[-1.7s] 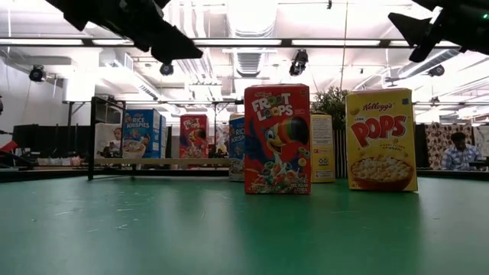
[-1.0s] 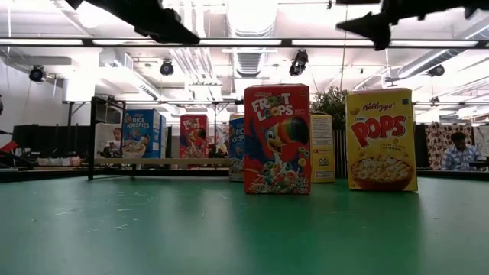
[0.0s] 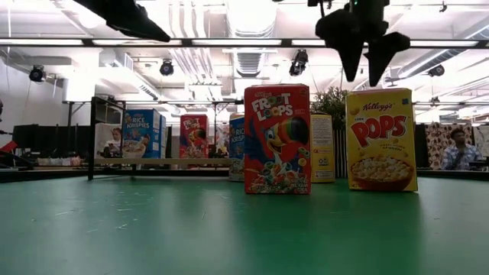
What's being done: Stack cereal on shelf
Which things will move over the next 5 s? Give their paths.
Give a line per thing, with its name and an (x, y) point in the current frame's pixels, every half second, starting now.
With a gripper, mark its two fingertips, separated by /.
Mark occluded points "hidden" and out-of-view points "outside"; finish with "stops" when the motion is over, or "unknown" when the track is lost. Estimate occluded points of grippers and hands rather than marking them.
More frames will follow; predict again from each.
red Froot Loops cereal box: hidden hidden hidden hidden hidden (374, 115) (353, 87) (303, 42) (257, 28) (221, 58) (202, 112)
robot's left gripper: (168, 39)/(163, 35) (165, 59)/(161, 57) (166, 58)/(161, 56) (166, 59)/(161, 57) (165, 59)/(161, 57) (165, 59)/(161, 57) (166, 59)/(161, 57) (166, 59)/(161, 57) (165, 51)/(161, 48) (151, 33)/(147, 28) (151, 32)/(147, 27)
robot's right gripper: (339, 79)/(360, 87) (335, 89)/(363, 97) (338, 115)/(366, 120) (347, 126)/(368, 128) (348, 126)/(367, 127) (350, 118)/(366, 120) (351, 67)/(366, 76) (302, 8)/(311, 25) outside/(266, 10) (219, 26)/(227, 33) (195, 89)/(201, 90)

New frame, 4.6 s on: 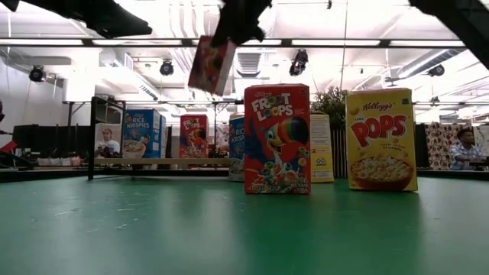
red Froot Loops cereal box: (212, 66) (199, 129) (199, 133) (199, 133) (199, 133) (198, 133) (198, 134) (198, 134) stops
robot's left gripper: (150, 31)/(146, 26) (151, 32)/(147, 27) (152, 33)/(148, 29) (152, 33)/(148, 28) (152, 34)/(148, 30) (156, 39)/(152, 36) stops
robot's right gripper: (210, 38)/(217, 44) (194, 100)/(199, 100) (189, 101)/(197, 100) (190, 70)/(199, 72) (201, 102)/(201, 102) (200, 122)/(200, 122) (197, 118)/(197, 118) (188, 117)/(188, 117) (200, 115)/(200, 115) (200, 108)/(200, 108) (206, 94)/(206, 94)

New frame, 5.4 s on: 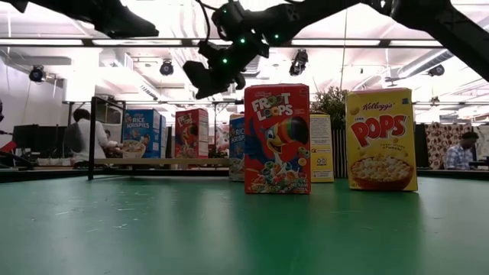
robot's right gripper: (194, 87)/(194, 87) (198, 96)/(198, 96) (204, 106)/(204, 106) (195, 97)/(195, 97) (192, 102)/(192, 102) (196, 106)/(196, 106) (200, 108)/(200, 108) (206, 105)/(206, 105) (201, 101)/(201, 101) stops

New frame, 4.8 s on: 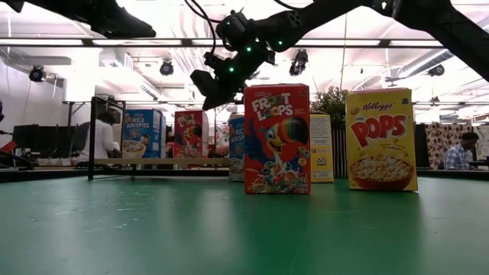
robot's right gripper: (201, 99)/(201, 99) (202, 105)/(202, 105) (202, 108)/(202, 108) (202, 108)/(202, 108) (201, 105)/(201, 105) (202, 78)/(202, 78) (247, 73)/(247, 73) (290, 89)/(295, 90) (290, 109)/(310, 110) (289, 126)/(307, 126) (290, 125)/(305, 124)

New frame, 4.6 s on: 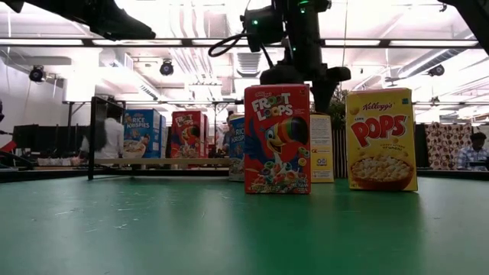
yellow Corn Pops cereal box: (315, 147) (314, 147) (315, 147) (314, 127) (310, 77) (265, 43) (235, 83) (238, 125) (238, 125) (238, 125) (231, 134)
robot's right gripper: (291, 126)/(306, 126) (289, 124)/(306, 123) (289, 130)/(308, 129) (295, 129)/(308, 129) (301, 64)/(313, 68) (257, 5)/(265, 14) (228, 59)/(232, 59) (235, 104)/(236, 102) (235, 106)/(236, 103) stops

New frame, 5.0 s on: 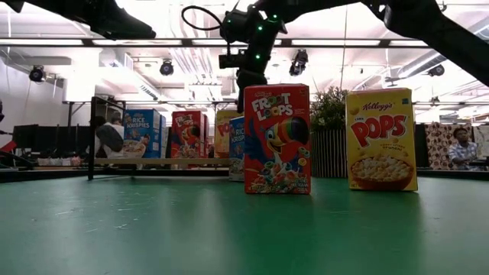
robot's right gripper: (233, 108)/(233, 104) (221, 93)/(224, 91) (209, 97)/(209, 97) (211, 104)/(211, 104) (215, 106)/(215, 106) (217, 107)/(217, 107) (218, 107)/(218, 107) (217, 97)/(217, 97) (228, 96)/(228, 96) (228, 99)/(228, 99) (227, 108)/(227, 108)

